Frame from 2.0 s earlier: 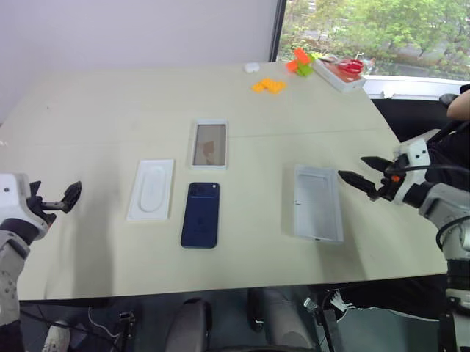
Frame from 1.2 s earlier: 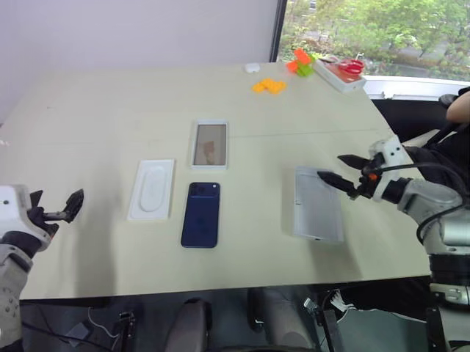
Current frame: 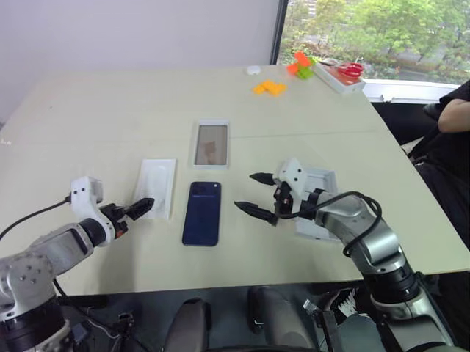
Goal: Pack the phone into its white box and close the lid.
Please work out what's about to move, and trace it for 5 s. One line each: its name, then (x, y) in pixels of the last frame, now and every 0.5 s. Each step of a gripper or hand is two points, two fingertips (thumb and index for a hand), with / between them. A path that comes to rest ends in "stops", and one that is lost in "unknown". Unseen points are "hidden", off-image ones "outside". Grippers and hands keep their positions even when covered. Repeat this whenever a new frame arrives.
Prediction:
white moulded insert tray: (154, 188) (158, 187) (154, 169) (217, 136) (206, 138) (211, 139) (211, 140) (214, 144) stops
left gripper: (154, 199)/(147, 207) (151, 205)/(149, 208) (140, 187)/(138, 190) (204, 150)/(202, 153) (193, 150)/(191, 152) (199, 150)/(197, 152) (198, 150)/(196, 152) (200, 144)/(191, 154) (180, 147)/(162, 160) (161, 184)/(145, 191) (192, 209)/(184, 216)
right gripper: (234, 202)/(249, 176) (232, 208)/(246, 179) (231, 210)/(244, 180) (232, 203)/(247, 173) (235, 203)/(250, 175) (234, 202)/(250, 175) (234, 202)/(250, 175) (234, 202)/(250, 175) (233, 202)/(250, 174) (232, 203)/(246, 180) (229, 208)/(231, 205)

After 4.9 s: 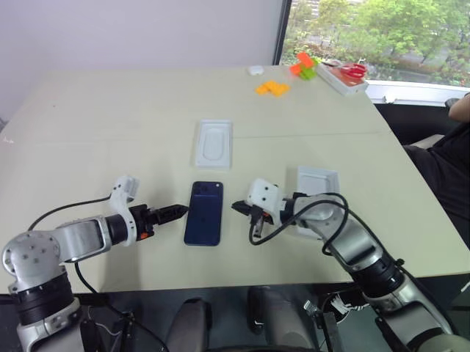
dark blue phone: (202, 214) (201, 213) (195, 213) (195, 216) (185, 213) (171, 207) (159, 202) (163, 202) stops
left gripper: (189, 208)/(183, 215) (203, 213)/(187, 219) (208, 209)/(194, 217) (202, 221)/(197, 225) (192, 220)/(189, 223) (178, 215)/(175, 218) (167, 210)/(164, 213) (169, 210)/(166, 214) stops
right gripper: (231, 206)/(234, 203) (218, 213)/(220, 211) (212, 215)/(214, 213) (211, 215)/(213, 213) (211, 203)/(214, 197) (211, 181)/(217, 171) (208, 158)/(215, 150) (210, 149)/(214, 142) (210, 152)/(213, 147) (212, 161)/(214, 158) (210, 158)/(213, 155)

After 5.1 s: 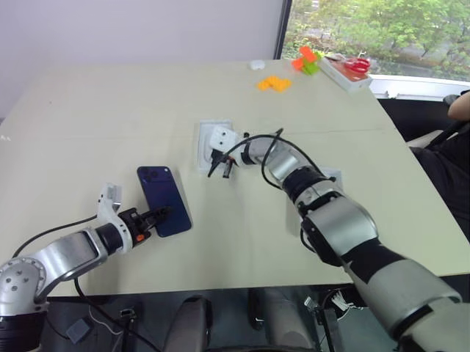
white moulded insert tray: (216, 146) (216, 165) (215, 182) stops
white phone box base: (216, 147) (216, 166) (215, 183) stops
dark blue phone: (164, 202) (163, 202) (167, 200) (167, 200) (168, 201) (171, 201) (175, 202) stops
left gripper: (170, 209)/(167, 213) (170, 210)/(167, 214) (173, 209)/(170, 213) (174, 209)/(171, 213) (174, 210)/(171, 213) (176, 209)/(173, 213) (181, 211)/(178, 215) stops
right gripper: (209, 157)/(212, 154) (214, 183)/(217, 180) (217, 187)/(220, 184) (227, 183)/(229, 180) (232, 184)/(234, 182) (237, 196)/(239, 193) (234, 197)/(236, 194) (237, 197)/(239, 194) (240, 206)/(242, 203) (237, 204)/(239, 201) (226, 191)/(228, 188)

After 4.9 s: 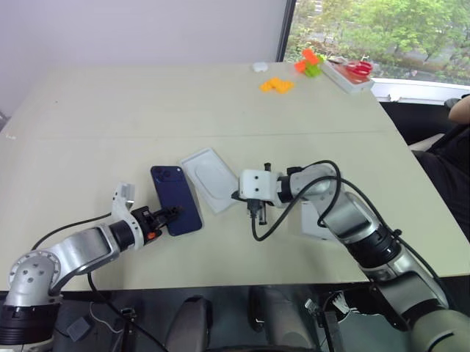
white moulded insert tray: (213, 180) (213, 180) (213, 180) (211, 176) (208, 176) (213, 181) (218, 186) (223, 189) (235, 191) (246, 194) (253, 195)
white phone box base: (213, 180) (213, 180) (213, 180) (211, 177) (208, 177) (213, 182) (218, 187) (223, 190) (235, 193) (247, 195) (254, 197)
right gripper: (231, 197)/(234, 194) (203, 169)/(206, 166) (187, 174)/(189, 170) (184, 170)/(186, 166) (222, 190)/(224, 184) (233, 204)/(232, 192) (244, 219)/(241, 199) (250, 230)/(245, 207) (253, 230)/(250, 214) (256, 230)/(256, 220) (258, 231)/(259, 221)

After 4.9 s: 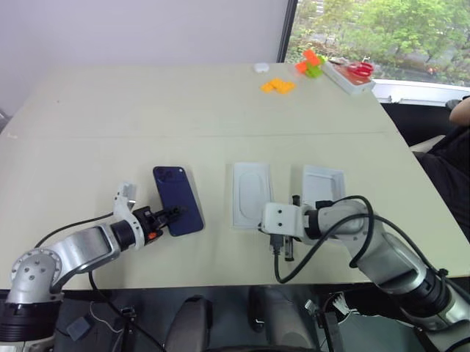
dark blue phone: (178, 201) (193, 183) (236, 181) (250, 189) (251, 192) (251, 194) (250, 195) (252, 196) stops
left gripper: (185, 210)/(182, 213) (199, 193)/(196, 196) (237, 191)/(234, 194) (250, 197)/(247, 200) (252, 200)/(249, 203) (259, 197)/(249, 203) (268, 190)/(244, 202) (251, 185)/(230, 195) (235, 180)/(217, 187) (210, 167)/(191, 172) (209, 193)/(186, 184)
right gripper: (258, 230)/(259, 224) (261, 235)/(260, 210) (269, 224)/(271, 198) (278, 223)/(282, 198) (281, 223)/(285, 199) (281, 225)/(286, 201) (280, 225)/(285, 201) (277, 222)/(283, 198) (275, 219)/(280, 195) (276, 208)/(283, 186) (282, 197)/(289, 183)

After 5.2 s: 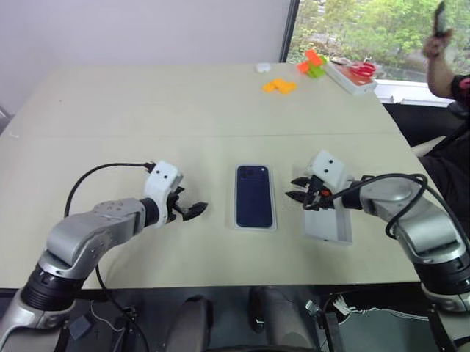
white phone box base: (254, 197) (254, 197) (254, 197) (254, 197) (264, 201) (267, 202) (266, 202) (265, 202) (263, 202) stops
dark blue phone: (255, 197) (255, 197) (255, 197) (255, 197) (264, 201) (266, 202) (265, 202) (265, 202) (262, 202) stops
white box lid: (325, 204) (325, 204) (325, 204) (325, 204) (325, 204) (325, 204) (325, 204) (321, 195) (297, 152) (226, 171) (218, 193)
left gripper: (208, 204)/(184, 188) (209, 209)/(187, 191) (211, 193)/(206, 197) (234, 199)/(231, 202) (243, 203)/(241, 205) (244, 204)/(241, 206) (233, 203)/(231, 205) (228, 216)/(226, 218) (218, 205)/(216, 207) (191, 187)/(189, 189) (196, 184)/(195, 186)
right gripper: (285, 193)/(291, 182) (292, 191)/(302, 177) (283, 194)/(286, 190) (275, 199)/(278, 195) (284, 205)/(287, 202) (289, 201)/(295, 188) (296, 193)/(308, 180) (288, 190)/(301, 188) (278, 147)/(284, 149) (216, 156)/(221, 161) (209, 167)/(218, 180)
human hand: (450, 31)/(432, 37) (375, 92)/(371, 97) (380, 106)/(377, 110) (398, 89)/(402, 78) outside outside outside outside outside outside outside

